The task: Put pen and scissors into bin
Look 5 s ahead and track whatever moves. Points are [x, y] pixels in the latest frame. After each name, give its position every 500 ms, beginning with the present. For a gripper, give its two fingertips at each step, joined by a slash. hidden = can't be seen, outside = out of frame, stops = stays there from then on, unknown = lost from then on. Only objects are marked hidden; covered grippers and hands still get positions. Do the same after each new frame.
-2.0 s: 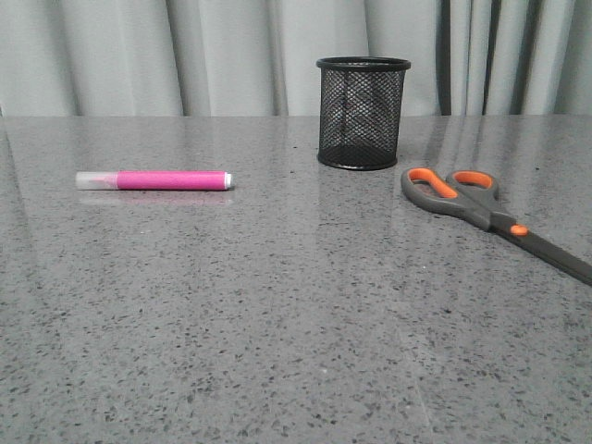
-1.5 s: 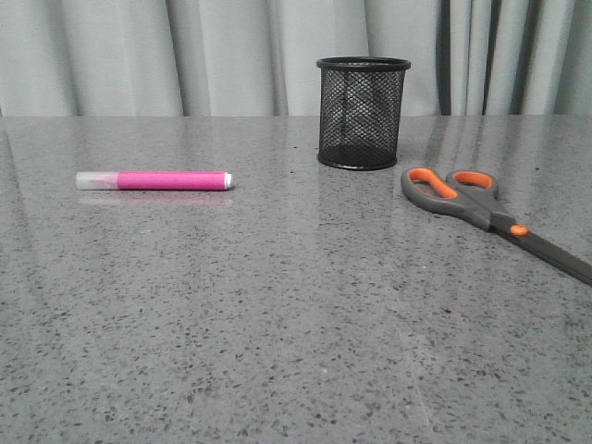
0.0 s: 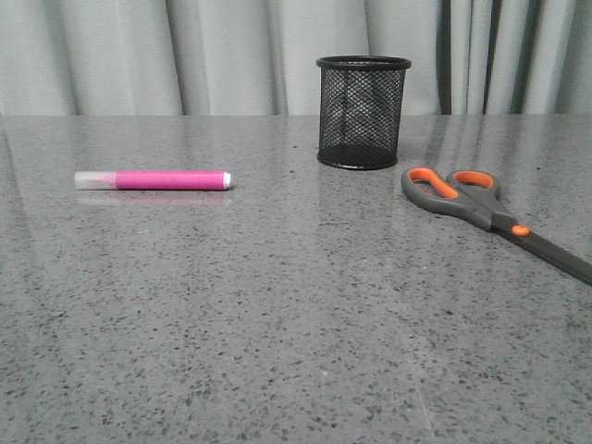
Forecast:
pink pen: [154, 180] [154, 180] [154, 180] [154, 180] [154, 180] [152, 182] [163, 150] hidden [374, 38] [367, 87] [365, 97]
robot's left gripper: outside outside outside [87, 79]/[86, 95] [185, 165]/[179, 185] [178, 186]/[176, 192] [209, 121]/[207, 124] outside [410, 4]/[418, 5] [406, 7]/[430, 8] outside

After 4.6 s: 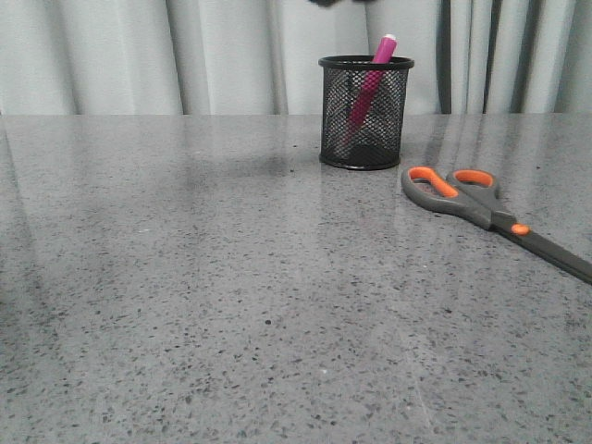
grey and orange scissors: [497, 221] [497, 221] [497, 221] [497, 221] [497, 221] [497, 221] [492, 218] [475, 131] [439, 10] [378, 27] [358, 51]
robot's right gripper: outside outside outside [507, 164]/[544, 158] [475, 207]/[515, 198] [457, 238]/[498, 221] [461, 231]/[487, 219] [469, 152]/[489, 145] outside outside [320, 29]/[342, 25]

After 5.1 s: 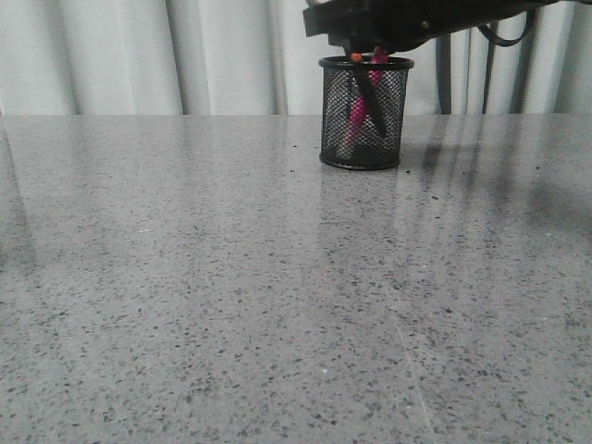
grey and orange scissors: [354, 55] [349, 68] [346, 76] stops
robot's right gripper: [319, 34]/[344, 30] outside outside outside stops

